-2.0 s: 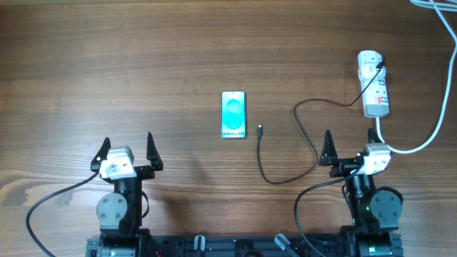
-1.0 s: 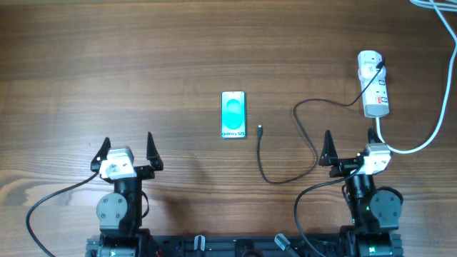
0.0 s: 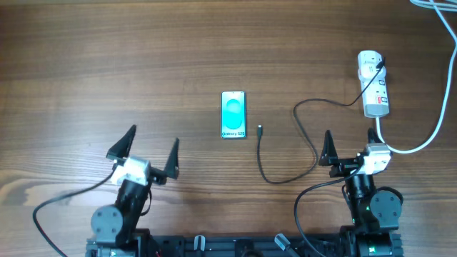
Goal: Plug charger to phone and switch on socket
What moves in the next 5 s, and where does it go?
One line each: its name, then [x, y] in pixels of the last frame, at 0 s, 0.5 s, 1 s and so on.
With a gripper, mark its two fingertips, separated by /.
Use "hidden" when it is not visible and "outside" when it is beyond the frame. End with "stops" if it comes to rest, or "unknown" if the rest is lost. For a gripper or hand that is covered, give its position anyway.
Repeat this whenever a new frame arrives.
robot's left gripper: [136, 125]/[177, 139] [132, 130]/[177, 159] [158, 88]/[190, 108] [185, 88]/[206, 105] [177, 87]/[212, 92] [189, 88]/[225, 88] [204, 109]/[241, 106] [199, 107]/[236, 102] [208, 110]/[242, 106] [215, 101]/[249, 99] [223, 102]/[256, 101]

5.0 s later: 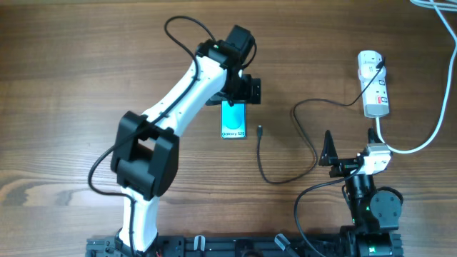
robot's left gripper: [223, 102]/[256, 101] [224, 107]/[257, 107] [217, 109]/[249, 108] [217, 112]/[249, 112] [218, 112]/[249, 112] [218, 113]/[250, 112] [218, 113]/[249, 113] [218, 114]/[249, 113] [217, 114]/[248, 114] [217, 114]/[248, 114] [221, 114]/[244, 114]

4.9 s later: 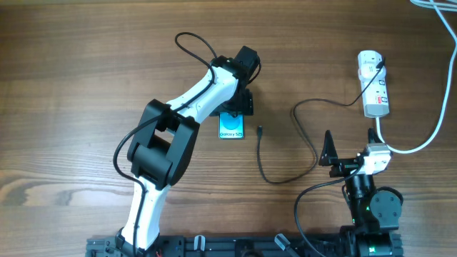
phone with turquoise screen: [231, 116] [230, 121] [238, 124] [252, 106] [244, 85] [238, 79] stops
robot's left gripper: [221, 114]/[244, 114] [219, 119]/[242, 119] [228, 129]/[251, 125] [248, 109]/[261, 90] [244, 92]/[249, 67] [241, 87]/[244, 62] [236, 85]/[239, 60] stops

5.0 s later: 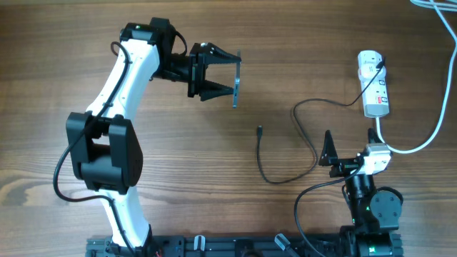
phone with turquoise screen: [236, 79] [226, 74] stops
robot's left gripper: [236, 88]/[238, 62] [225, 82]/[226, 56] stops
robot's right gripper: [328, 131]/[368, 129] [328, 131]/[368, 129] [328, 131]/[368, 129] [328, 131]/[368, 129] [328, 131]/[368, 129] [328, 131]/[368, 129] [328, 131]/[368, 129] [328, 131]/[368, 129] [319, 135]/[336, 128] [320, 149]/[342, 122] [298, 115]/[305, 90]

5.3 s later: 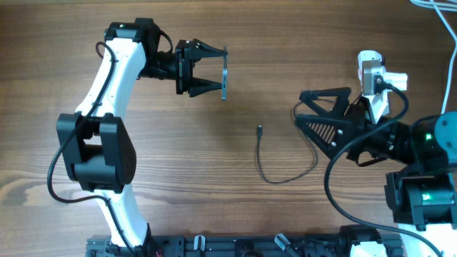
robot's right gripper: [297, 117]/[301, 96] [293, 104]/[312, 108] [276, 130]/[306, 136] [258, 120]/[286, 128] [262, 139]/[295, 144] [237, 128]/[275, 127] [223, 119]/[261, 115] [213, 85]/[247, 85] [220, 80]/[237, 83] [221, 81]/[235, 83] [225, 81]/[230, 82]

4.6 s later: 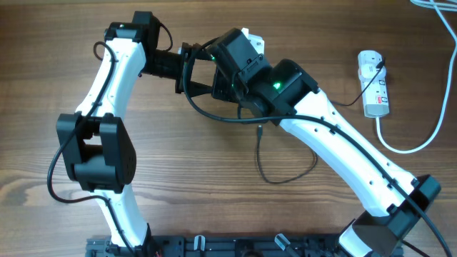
phone with turquoise screen: hidden hidden hidden hidden hidden [224, 74] [221, 74] [218, 73] [217, 72] [211, 85] [203, 91]
robot's left gripper: [220, 88]/[225, 63] [220, 88]/[225, 63] [219, 94]/[227, 55] [216, 96]/[226, 59] [220, 91]/[226, 58] [222, 84]/[226, 57] [223, 80]/[226, 60] [223, 77]/[225, 64] [224, 72]/[224, 70] [217, 81]/[217, 81] [194, 96]/[195, 96]
robot's right gripper: [222, 81]/[234, 83] [226, 81]/[229, 82] [227, 82]/[228, 82] [232, 78]/[233, 79] [235, 77]/[235, 78] [235, 77]/[235, 78] [231, 73]/[232, 74] [226, 72]/[226, 73] [224, 67]/[226, 78] [239, 47]/[259, 84] [258, 98]/[296, 109]

